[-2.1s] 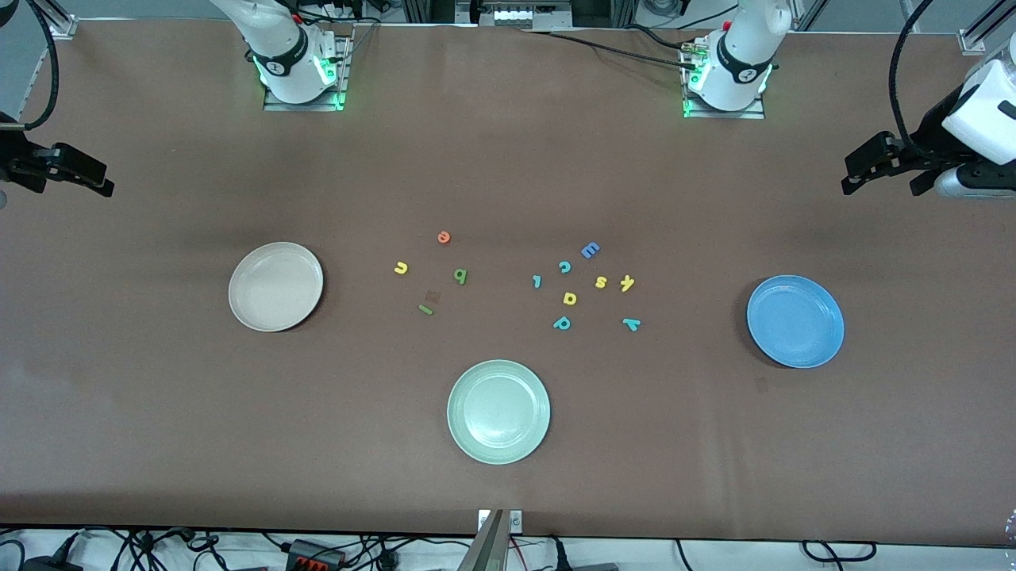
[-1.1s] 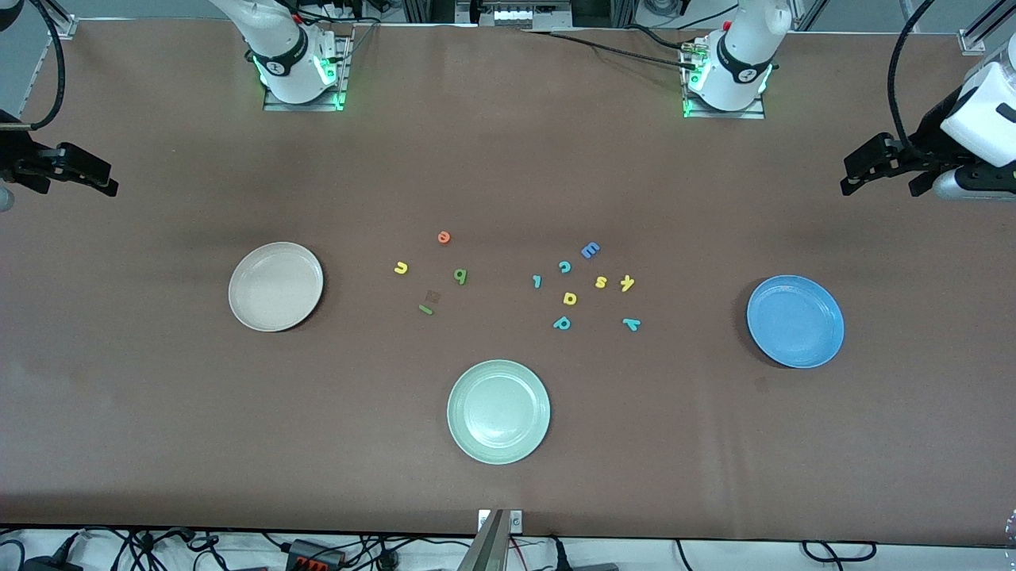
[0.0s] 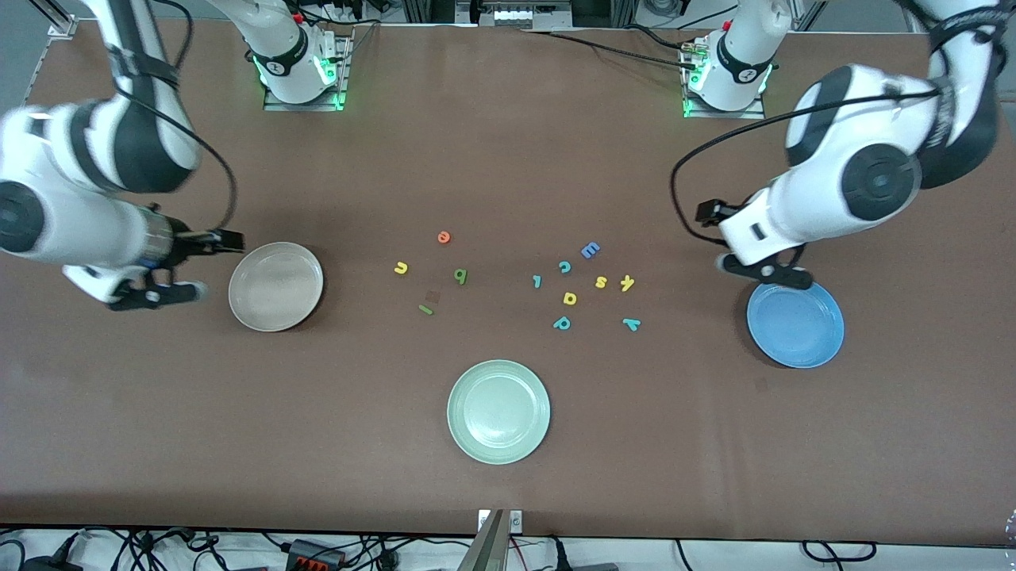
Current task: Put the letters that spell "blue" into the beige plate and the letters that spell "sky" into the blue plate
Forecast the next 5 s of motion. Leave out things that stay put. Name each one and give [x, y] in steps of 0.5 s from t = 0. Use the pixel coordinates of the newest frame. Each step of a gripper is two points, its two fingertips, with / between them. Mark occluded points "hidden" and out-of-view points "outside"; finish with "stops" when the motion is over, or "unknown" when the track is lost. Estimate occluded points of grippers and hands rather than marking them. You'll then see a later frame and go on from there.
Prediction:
yellow letter u: [400, 268] [400, 268] [400, 268] hidden hidden hidden hidden hidden hidden hidden [273, 266]
robot's left gripper: [706, 222]/[757, 234] [652, 271]/[695, 292] [648, 287]/[677, 322] [630, 296]/[638, 337] [631, 305]/[630, 338] [631, 309]/[629, 334] [632, 312]/[631, 332] [631, 318]/[631, 328] [686, 319]/[687, 330] [784, 314]/[788, 325] [788, 307]/[797, 330]
robot's right gripper: [188, 255]/[238, 248] [288, 260]/[335, 259] [340, 256]/[382, 264] [375, 260]/[412, 273] [381, 265]/[411, 276] [387, 267]/[412, 278] [396, 272]/[406, 276] [369, 284]/[379, 288] [265, 282]/[276, 284] [261, 277]/[282, 281] [282, 292]/[326, 289]

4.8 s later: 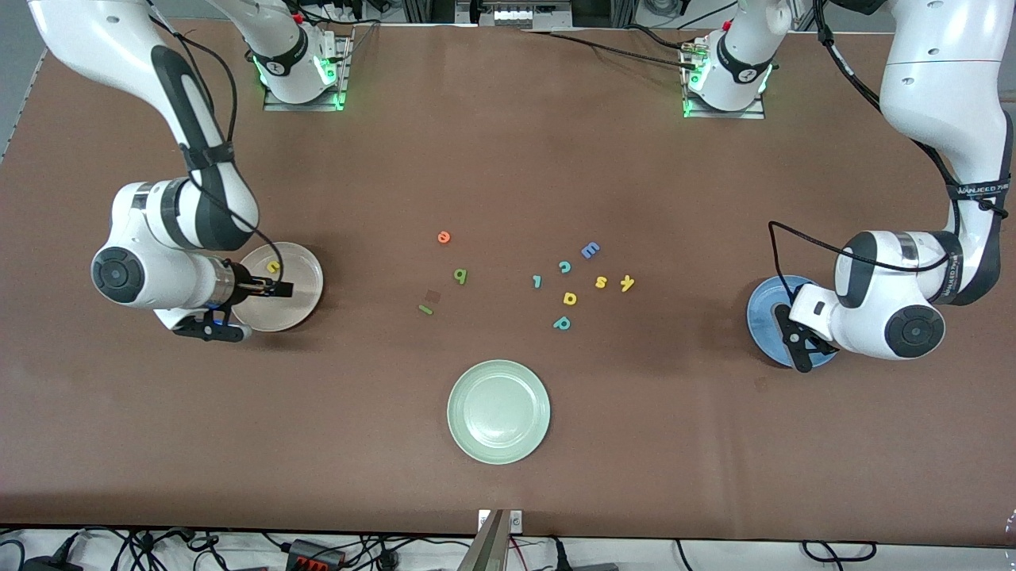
robot's left gripper: [794, 310]/[799, 322] [771, 298]/[789, 336] [712, 285]/[741, 319] [637, 279]/[668, 308] [621, 271]/[647, 304] [613, 267]/[638, 298] [615, 273]/[629, 291] [622, 280]/[627, 288] [673, 279]/[680, 288] [782, 310]/[787, 320] [800, 311]/[805, 321]
robot's right gripper: [249, 285]/[288, 289] [330, 304]/[372, 288] [388, 323]/[415, 295] [411, 319]/[429, 297] [419, 317]/[428, 305] [422, 315]/[427, 309] [418, 318]/[421, 314] [333, 303]/[338, 300] [272, 272]/[277, 270] [272, 280]/[291, 273] [326, 286]/[367, 271]

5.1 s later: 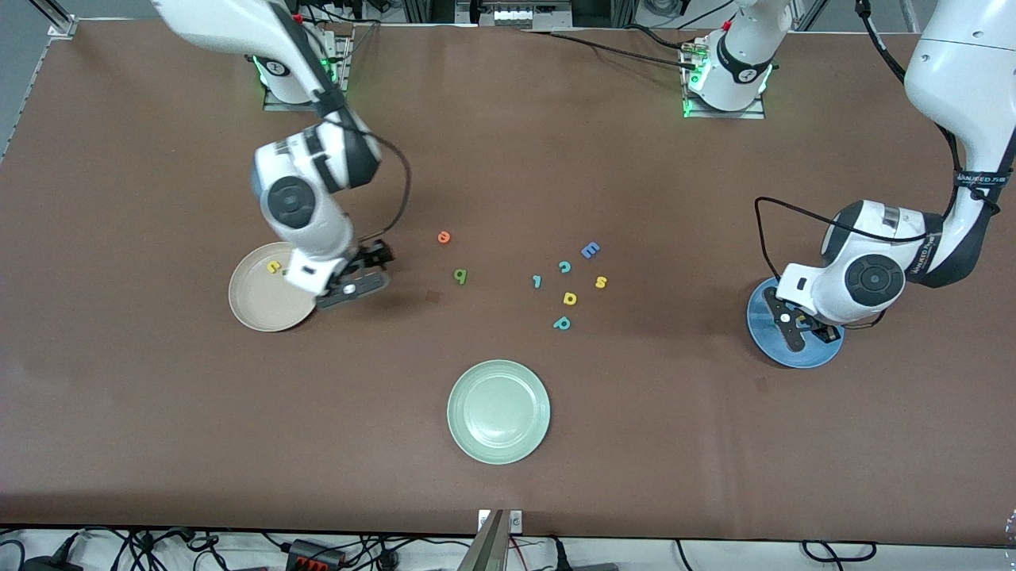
green letter b: [460, 276] [460, 276] [460, 276] [460, 276] [460, 276] hidden hidden hidden hidden [295, 279] [295, 279]
robot's left gripper: [800, 310]/[806, 320] [776, 295]/[792, 326] [697, 274]/[728, 306] [591, 259]/[631, 272] [592, 270]/[624, 278] [595, 276]/[623, 285] [592, 281]/[616, 290] [599, 285]/[608, 288] [641, 287]/[650, 291] [732, 304]/[739, 312] [777, 311]/[783, 321]
robot's right gripper: [339, 283]/[380, 268] [412, 267]/[454, 262] [437, 263]/[475, 276] [449, 268]/[480, 279] [453, 271]/[476, 279] [456, 278]/[467, 282] [395, 284]/[407, 288] [308, 269]/[320, 272] [286, 271]/[297, 273] [280, 269]/[313, 272] [364, 259]/[405, 252]

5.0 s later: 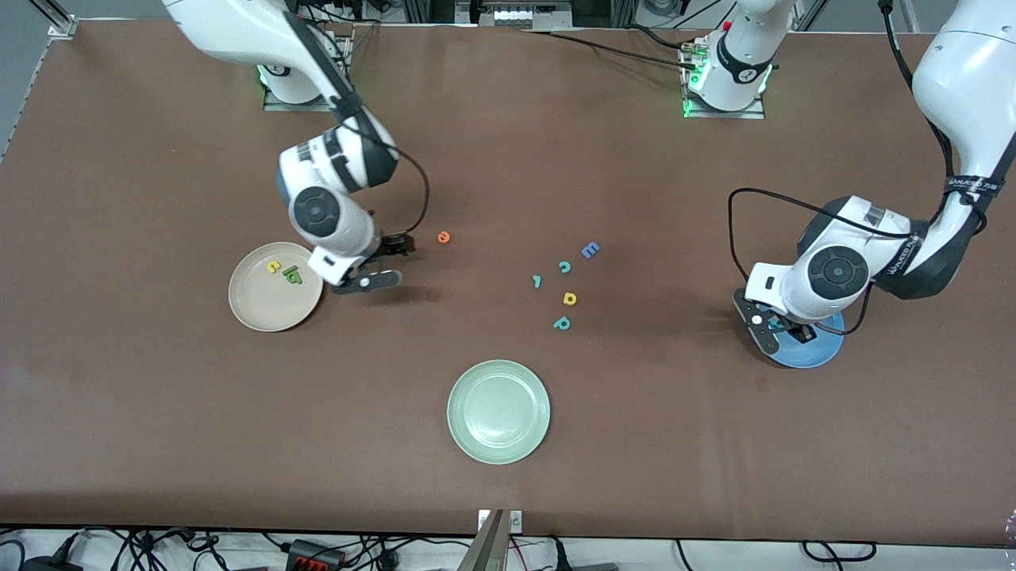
orange letter e: [443, 238] hidden hidden hidden hidden hidden hidden hidden hidden hidden [270, 293]
robot's left gripper: [776, 311]/[782, 320] [775, 301]/[792, 329] [766, 295]/[790, 334] [742, 294]/[774, 331] [719, 276]/[766, 300] [763, 265]/[815, 272] [830, 261]/[888, 256] [839, 234]/[900, 228] [835, 234]/[895, 234] [822, 230]/[885, 233] [821, 223]/[883, 227]
robot's right gripper: [361, 259]/[402, 253] [417, 240]/[455, 240] [427, 241]/[452, 241] [428, 241]/[451, 241] [431, 240]/[451, 241] [437, 240]/[448, 240] [405, 262]/[417, 263] [289, 284]/[301, 284] [259, 290]/[272, 289] [239, 299]/[272, 297] [164, 293]/[215, 295]

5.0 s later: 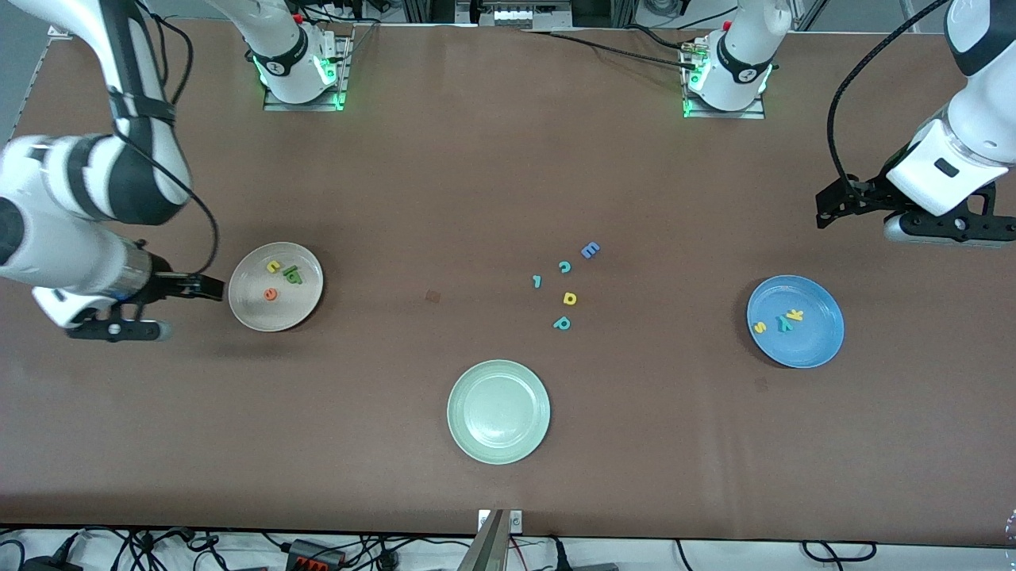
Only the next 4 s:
robot's left gripper: [821, 223]/[883, 227] [821, 224]/[884, 227] [821, 224]/[884, 228] [821, 224]/[884, 228] [824, 227]/[887, 231] [827, 232]/[890, 236] [835, 236]/[900, 240] stops
robot's right gripper: [167, 294]/[218, 296] [117, 291]/[176, 293] [30, 256]/[91, 264] [31, 231]/[96, 235] [54, 186]/[116, 190] stops

